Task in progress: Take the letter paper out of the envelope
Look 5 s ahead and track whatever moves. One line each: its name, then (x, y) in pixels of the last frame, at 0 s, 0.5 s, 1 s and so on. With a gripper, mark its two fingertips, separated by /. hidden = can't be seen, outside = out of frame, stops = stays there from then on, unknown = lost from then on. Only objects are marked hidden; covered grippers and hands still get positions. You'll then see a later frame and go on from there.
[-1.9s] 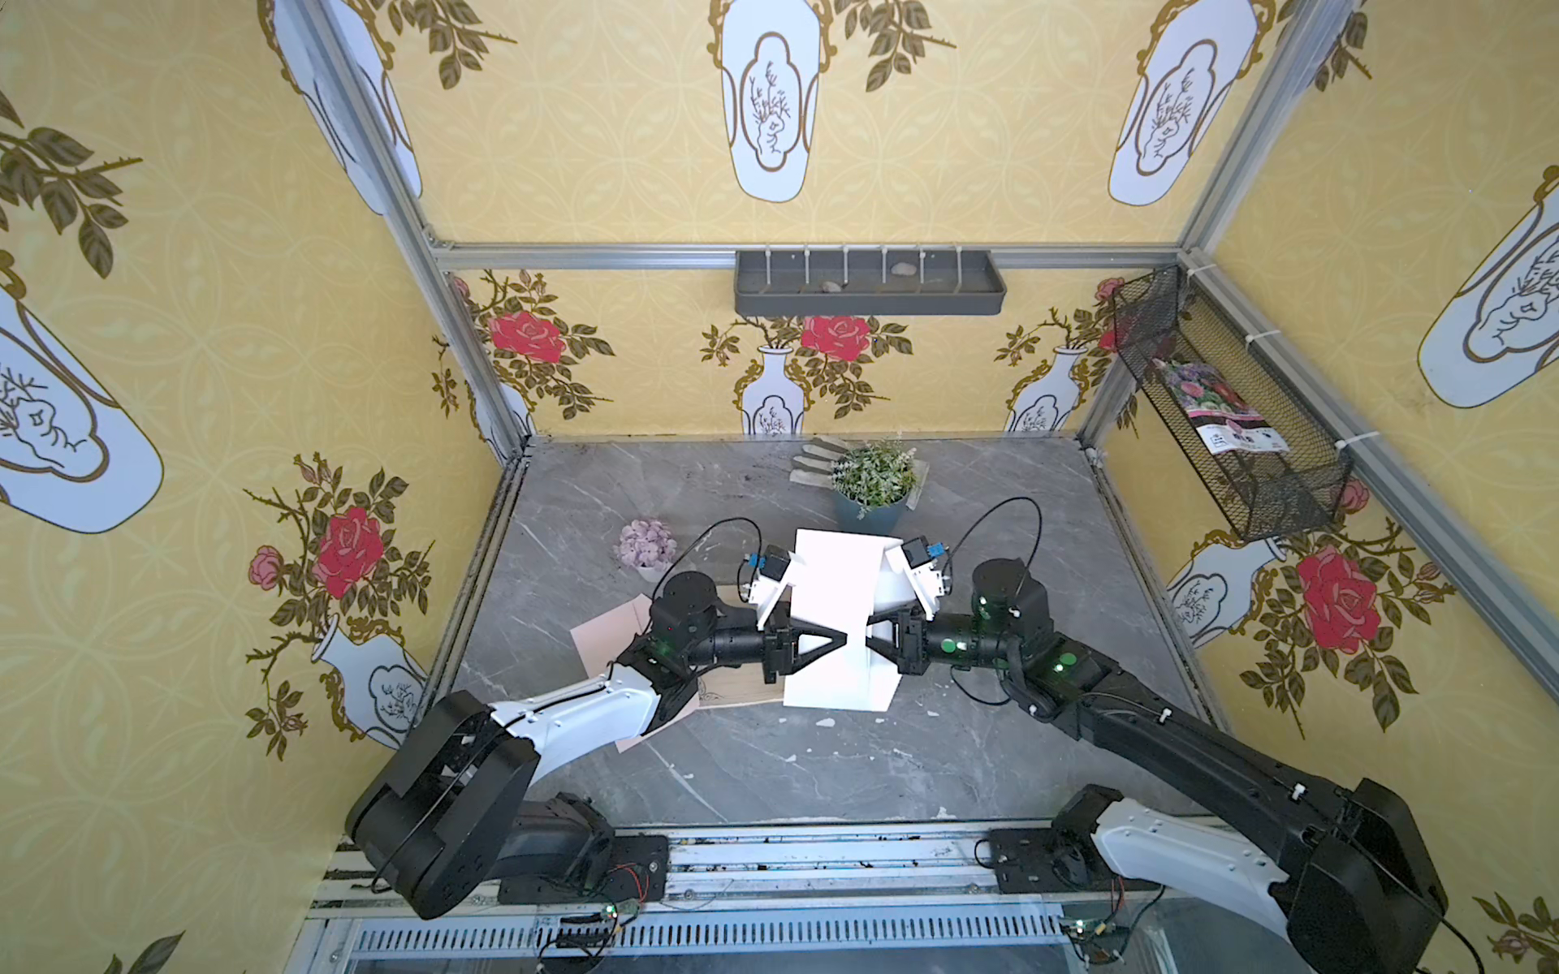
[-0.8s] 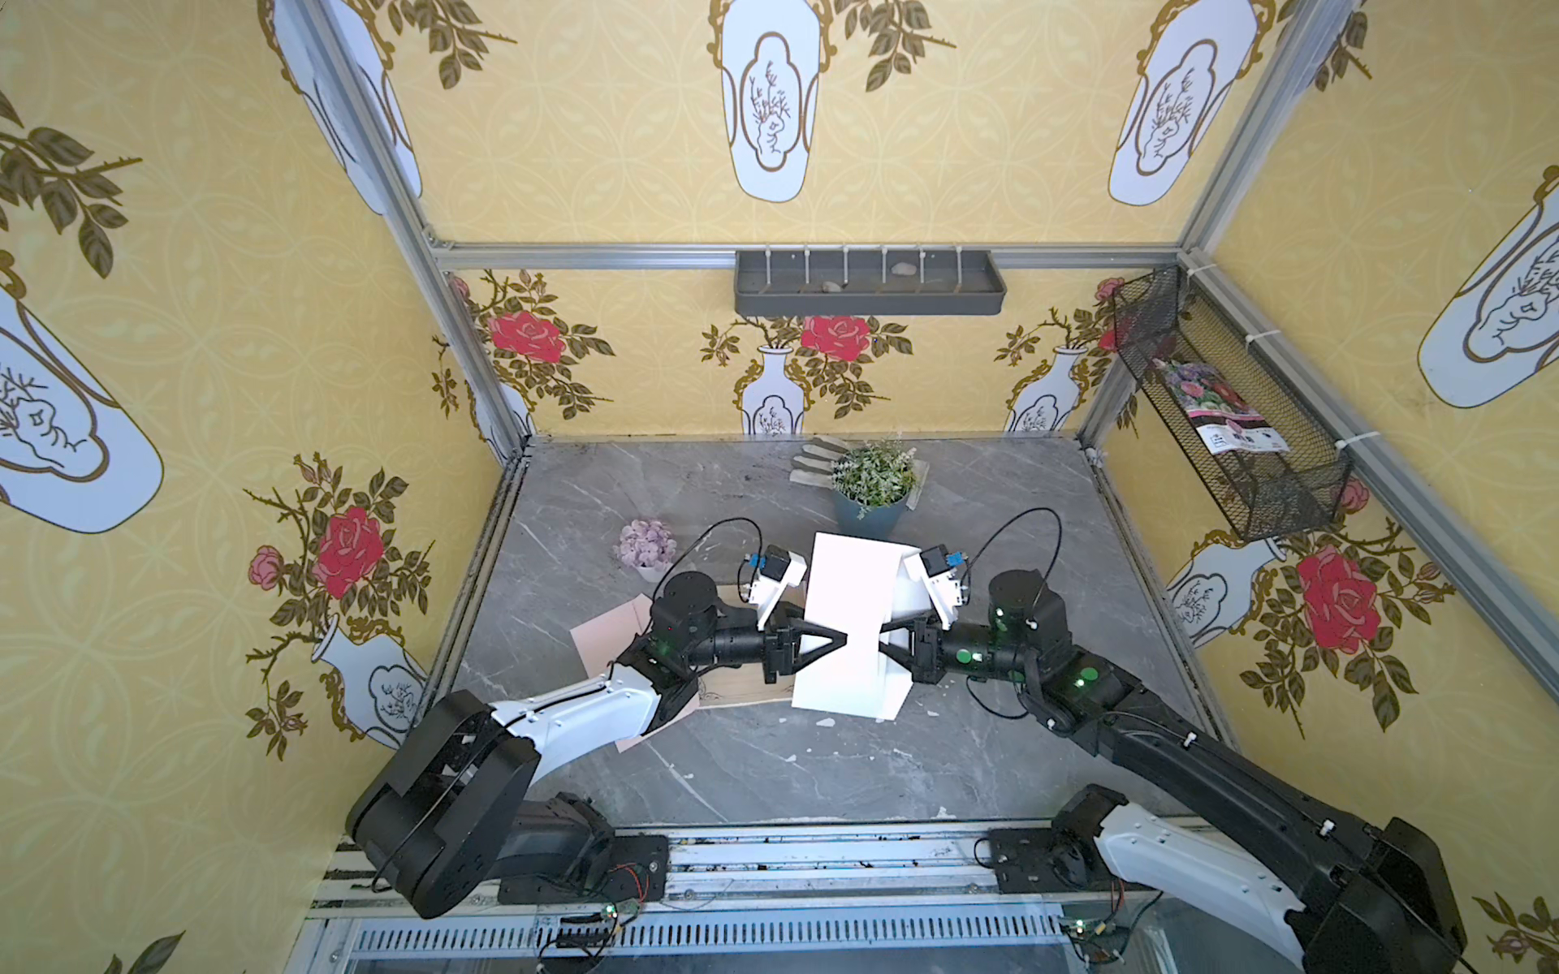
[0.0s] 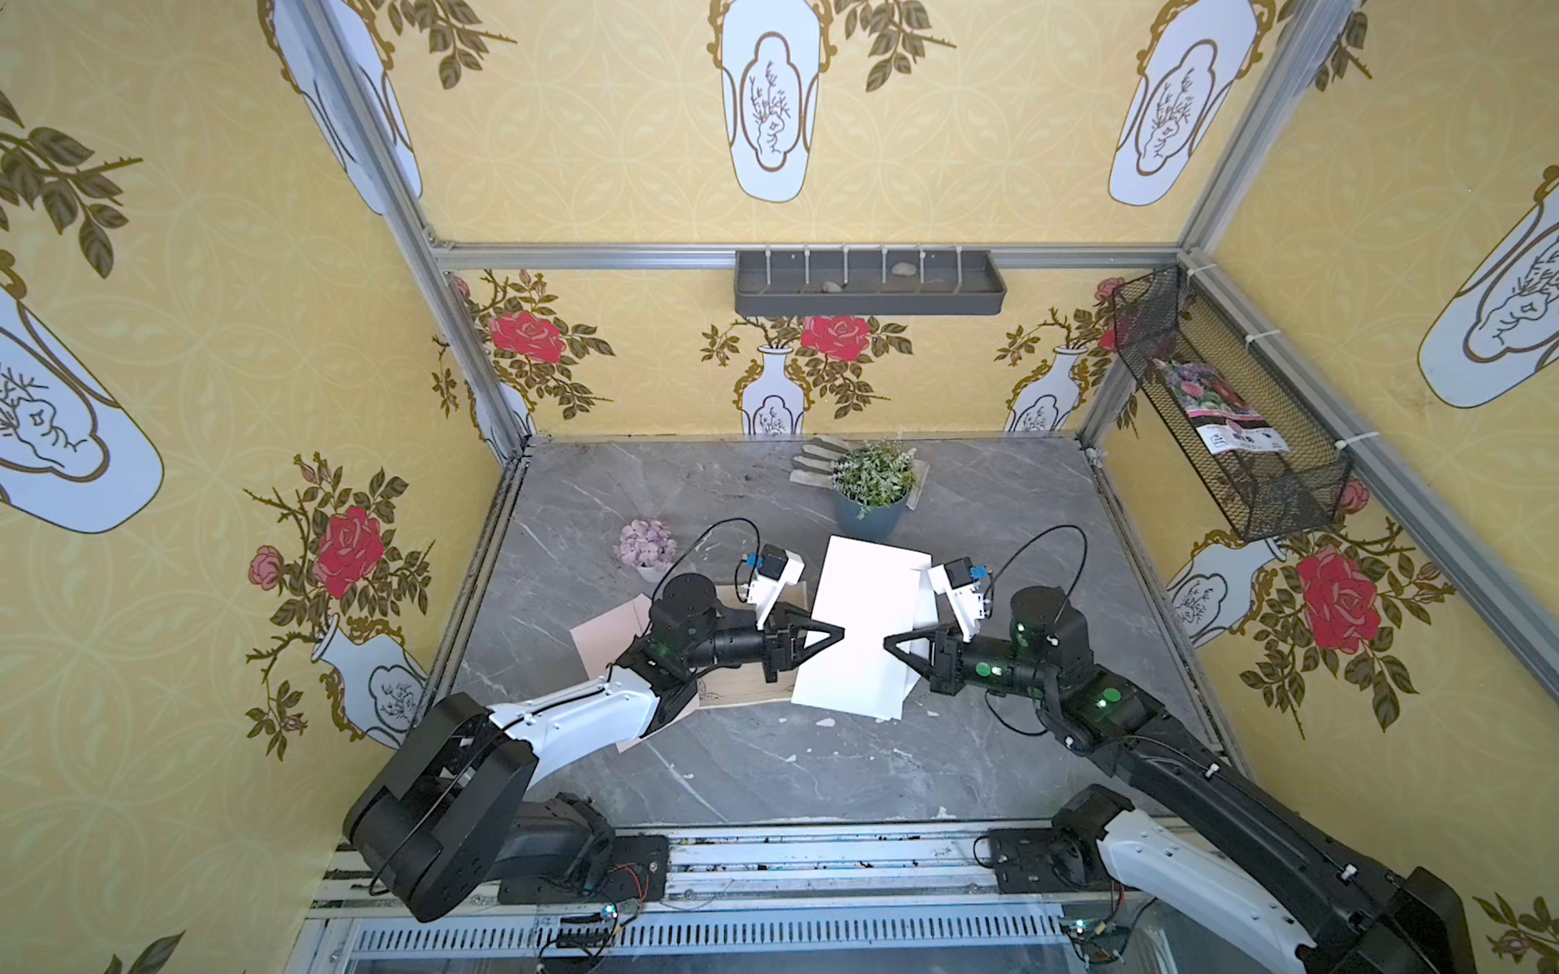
white envelope: (860, 623) (868, 617) (870, 616) (860, 608) (848, 599) (891, 582) (918, 565) (897, 578) (879, 612) stops
folded letter paper: (889, 636) (903, 634) (906, 633) (908, 633) (951, 620) (971, 618) (967, 626) (960, 632) (949, 635) (931, 634) (898, 638)
robot's left gripper: (841, 630)/(843, 634) (831, 619)/(834, 623) (832, 620)/(833, 621) (816, 612)/(817, 613) (802, 604)/(803, 604) (851, 589)/(851, 589) (893, 553)/(893, 553) (861, 556)/(862, 556) (848, 545)/(868, 546) (845, 559)/(867, 561) (835, 616)/(852, 621)
robot's right gripper: (885, 642)/(886, 642) (904, 640)/(904, 640) (902, 641)/(903, 641) (909, 640)/(910, 640) (965, 624)/(966, 623) (973, 625)/(974, 625) (971, 635)/(972, 635) (965, 642)/(966, 642) (954, 644)/(955, 644) (940, 638)/(940, 638) (908, 644)/(908, 644)

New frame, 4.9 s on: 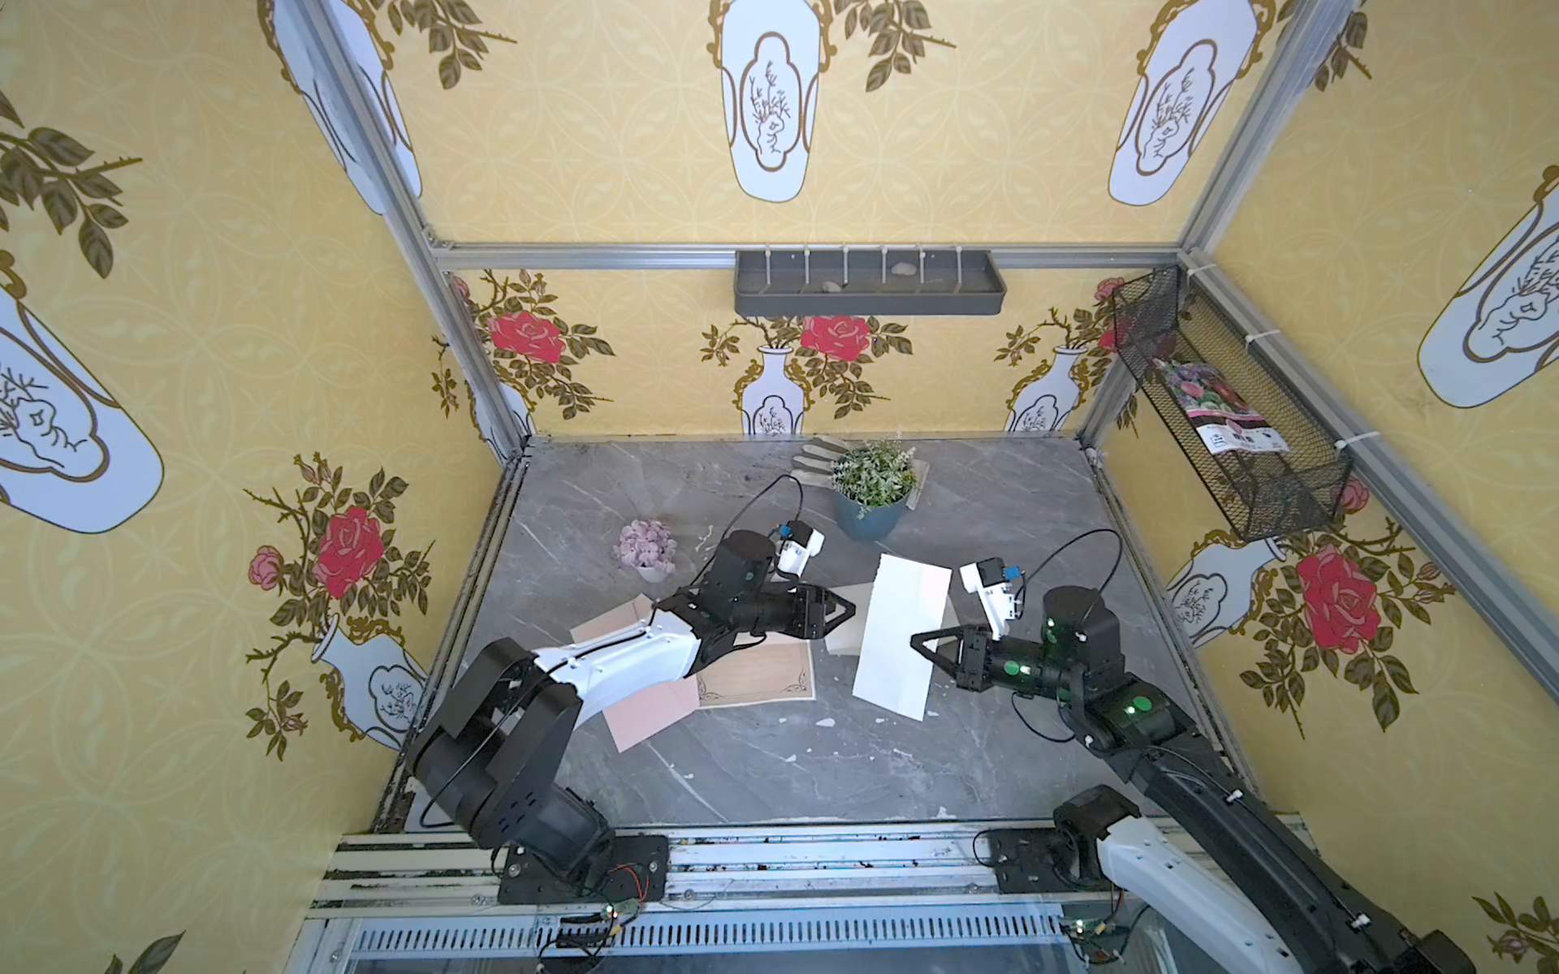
folded letter paper: (901, 636) (883, 648) (865, 661) (861, 669) (857, 672) (854, 667) (853, 668) (853, 669) (848, 665) (808, 650) (779, 664)
robot's left gripper: (837, 606)/(855, 610) (814, 641)/(833, 648) (796, 654)/(815, 660) (808, 645)/(825, 653) (815, 648)/(833, 657) (819, 651)/(835, 662) (828, 648)/(841, 662) (835, 656)/(835, 657) (827, 656)/(828, 657) (797, 640)/(797, 640) (768, 663)/(769, 663)
robot's right gripper: (912, 641)/(912, 641) (886, 648)/(886, 648) (873, 665)/(873, 664) (873, 673)/(874, 672) (870, 675)/(870, 675) (868, 668)/(869, 668) (866, 670)/(866, 670) (866, 671)/(867, 670) (865, 674)/(868, 671) (870, 663)/(889, 658) (853, 678)/(884, 666)

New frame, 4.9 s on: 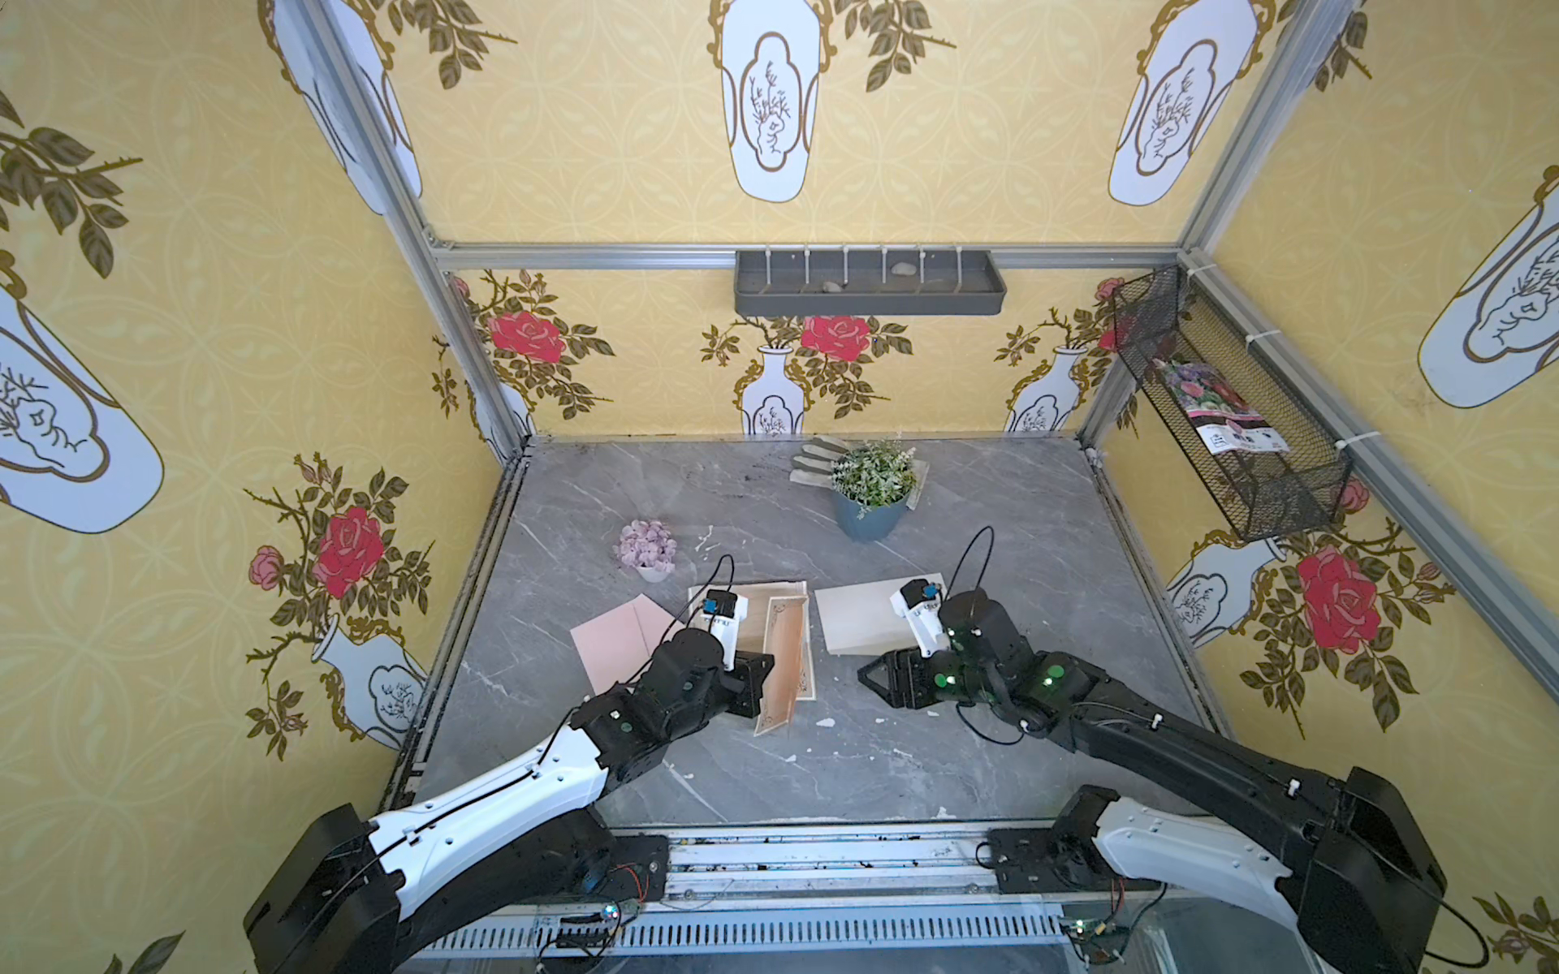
white envelope: (879, 614) (884, 614) (888, 614) (902, 615) (937, 618) (962, 621) stops
folded letter paper: (782, 662) (767, 670) (757, 675) (754, 678) (757, 681) (763, 683) (763, 679) (763, 675) (788, 667) (819, 657) (850, 648)
robot's left gripper: (772, 660)/(773, 660) (759, 664)/(760, 664) (747, 673)/(748, 673) (746, 674)/(746, 674) (745, 678)/(746, 678) (756, 679)/(757, 679) (753, 675)/(754, 675) (751, 669)/(752, 669) (795, 656)/(796, 656) (827, 640)/(828, 640) (844, 640)/(845, 640)
robot's right gripper: (859, 676)/(887, 669) (859, 696)/(895, 673) (849, 671)/(877, 649) (847, 663)/(868, 646) (880, 628)/(899, 623) (844, 615)/(880, 602) (794, 615)/(834, 597) (772, 615)/(810, 597) (816, 631)/(856, 617) (845, 661)/(889, 651) (861, 660)/(896, 653)

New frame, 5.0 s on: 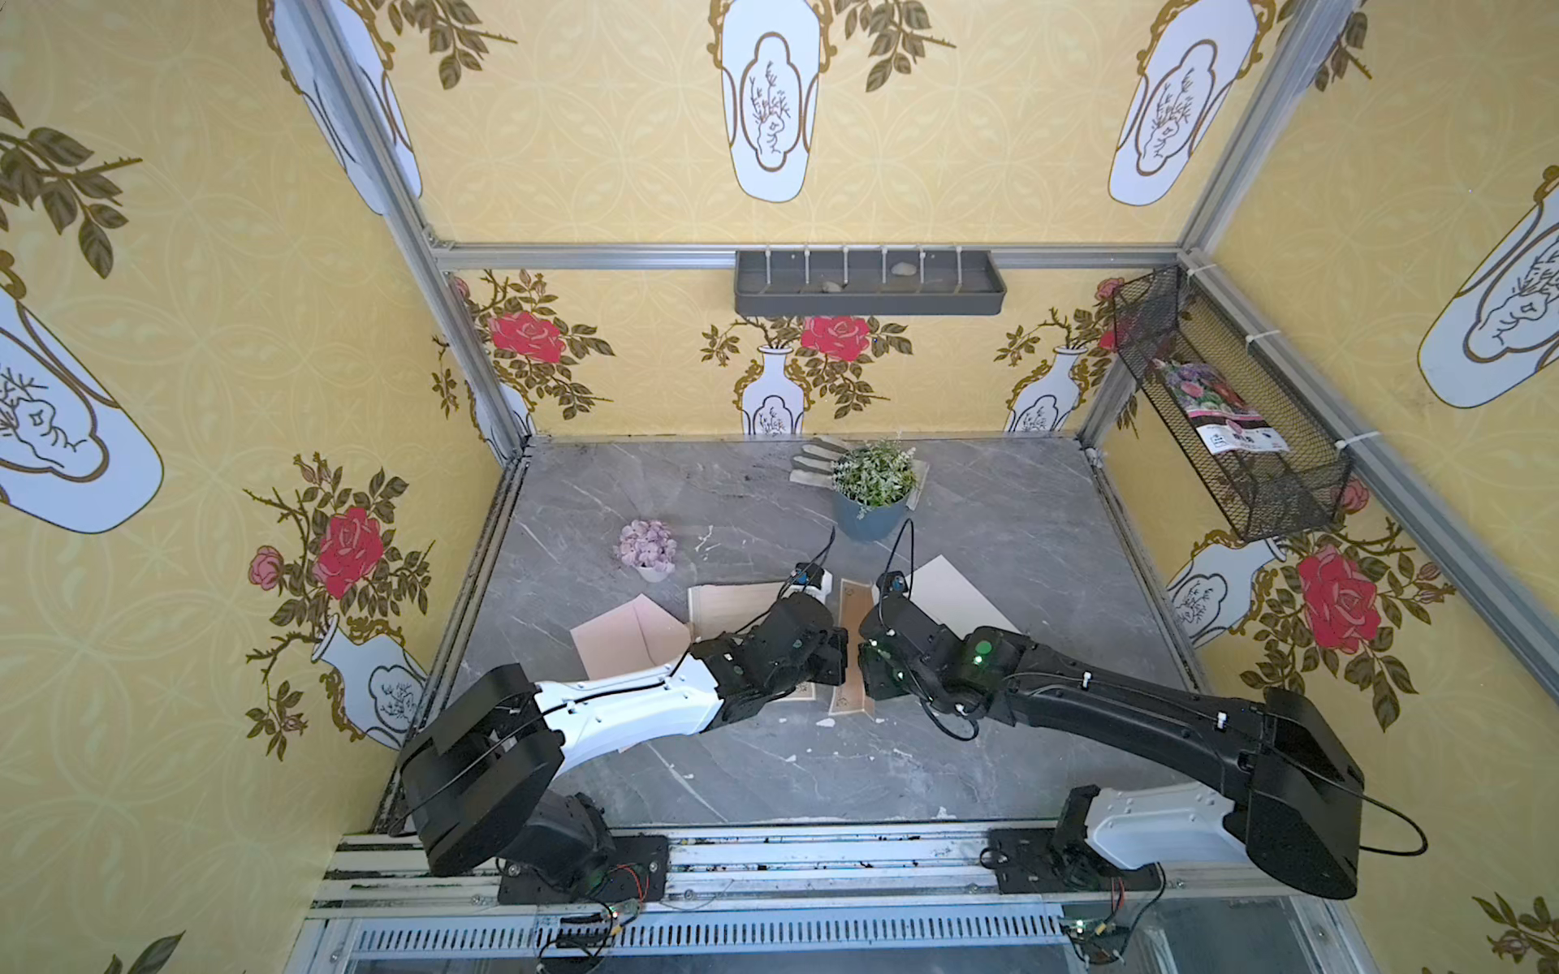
folded letter paper: (850, 648) (853, 660) (858, 671) (873, 674) (879, 676) stops
robot's left gripper: (844, 640)/(845, 640) (829, 652)/(830, 652) (811, 670)/(812, 670) (820, 675)/(821, 675) (832, 674)/(833, 674) (819, 673)/(830, 674) (817, 664)/(837, 667) (810, 646)/(834, 650) (680, 589)/(740, 584) (569, 589)/(631, 574) (563, 585)/(625, 578)
robot's right gripper: (861, 660)/(896, 653) (884, 664)/(886, 664) (889, 675)/(890, 675) (916, 680)/(917, 680) (928, 684)/(931, 684) (911, 675)/(935, 678) (910, 672)/(942, 672) (913, 662)/(951, 662) (961, 585)/(1017, 596) (1001, 601)/(1060, 610) (1028, 607)/(1087, 623)

